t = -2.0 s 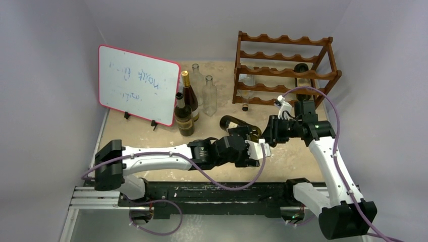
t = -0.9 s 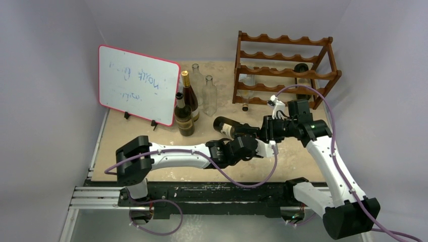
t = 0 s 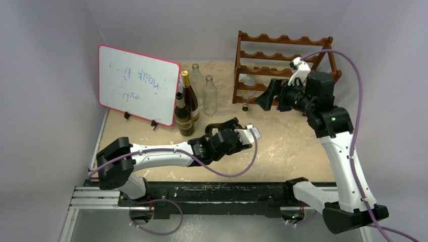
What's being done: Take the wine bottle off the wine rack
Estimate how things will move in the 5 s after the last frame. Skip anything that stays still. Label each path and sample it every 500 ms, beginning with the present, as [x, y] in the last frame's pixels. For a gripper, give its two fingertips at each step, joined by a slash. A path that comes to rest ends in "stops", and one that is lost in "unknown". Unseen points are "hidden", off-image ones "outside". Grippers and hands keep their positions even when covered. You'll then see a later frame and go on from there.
dark wine bottle with white label: [223, 131] [214, 120] [210, 112] stops
robot's left gripper: [232, 122]/[240, 137] [217, 109]/[232, 118] [206, 98]/[222, 100] [204, 96]/[221, 96] [203, 101]/[218, 101] [200, 99]/[218, 99] [199, 94]/[218, 95] [184, 76]/[207, 81] [171, 82]/[196, 89] [175, 84]/[199, 92] [176, 85]/[200, 93]
robot's right gripper: [257, 99]/[275, 98] [277, 83]/[300, 86] [278, 89]/[300, 91] [278, 92]/[300, 94] [275, 94]/[296, 96] [273, 94]/[294, 95] [272, 95]/[293, 96] [269, 103]/[289, 105] [266, 109]/[284, 116] [293, 105]/[306, 117] [301, 111]/[311, 123]

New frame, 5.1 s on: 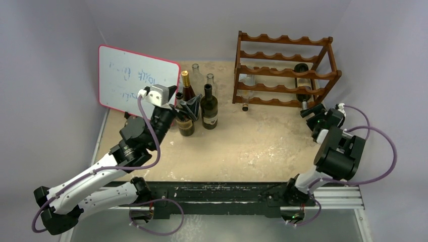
green wine bottle with tan label: [303, 83] [303, 83] [303, 83] [303, 85] [303, 91] [303, 94] [304, 94] [304, 94] [303, 96] [304, 102] [305, 110]
robot's left gripper: [176, 85]/[201, 93] [180, 86]/[204, 95] [181, 87]/[205, 96] [181, 87]/[205, 96] [182, 87]/[205, 96] [183, 87]/[206, 97] stops
robot's right gripper: [302, 111]/[311, 123] [300, 107]/[306, 116] [299, 107]/[303, 113] [299, 110]/[301, 113] [300, 113]/[302, 116] [299, 118]/[302, 122] [297, 118]/[302, 123] [297, 112]/[303, 120] [298, 111]/[300, 114] [298, 118]/[300, 122] [304, 124]/[307, 127]

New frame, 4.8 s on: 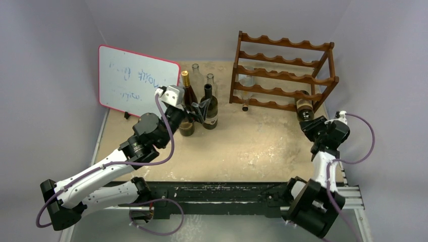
green wine bottle with tan label: [305, 108] [306, 113] [304, 115] [291, 120] [277, 120] [251, 129] [238, 130] [230, 132] [228, 132] [223, 134] [212, 133]
robot's left gripper: [186, 88]/[209, 98] [187, 88]/[210, 99] [189, 89]/[212, 99] [190, 90]/[213, 100] [191, 90]/[214, 101] [204, 95]/[223, 110] [236, 117]/[249, 137] [231, 118]/[246, 136] [230, 118]/[244, 133] [229, 123]/[241, 134] [214, 125]/[228, 135]
robot's right gripper: [302, 123]/[305, 126] [304, 124]/[307, 128] [299, 125]/[303, 129] [292, 130]/[297, 134] [283, 128]/[288, 130] [264, 128]/[269, 128] [253, 128]/[258, 127] [243, 129]/[247, 127] [241, 130]/[245, 127] [237, 131]/[242, 128] [226, 119]/[242, 111]

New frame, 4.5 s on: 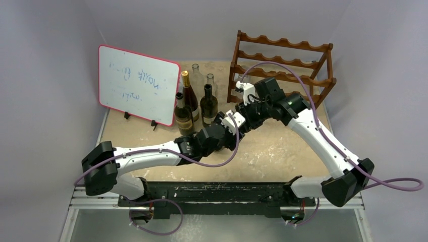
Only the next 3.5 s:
green wine bottle with tan label: [223, 134] [211, 133] [200, 132] [203, 125] stops
robot's left gripper: [228, 123]/[240, 134] [213, 125]/[226, 134] [196, 120]/[212, 125] [195, 112]/[211, 115] [196, 114]/[211, 117] [195, 116]/[213, 121] [191, 118]/[211, 123] [167, 99]/[191, 104]
robot's right gripper: [235, 131]/[241, 127] [227, 116]/[243, 109] [245, 94]/[266, 89] [248, 98]/[269, 93] [248, 99]/[269, 94] [247, 101]/[267, 96] [246, 101]/[266, 96] [256, 97]/[278, 93]

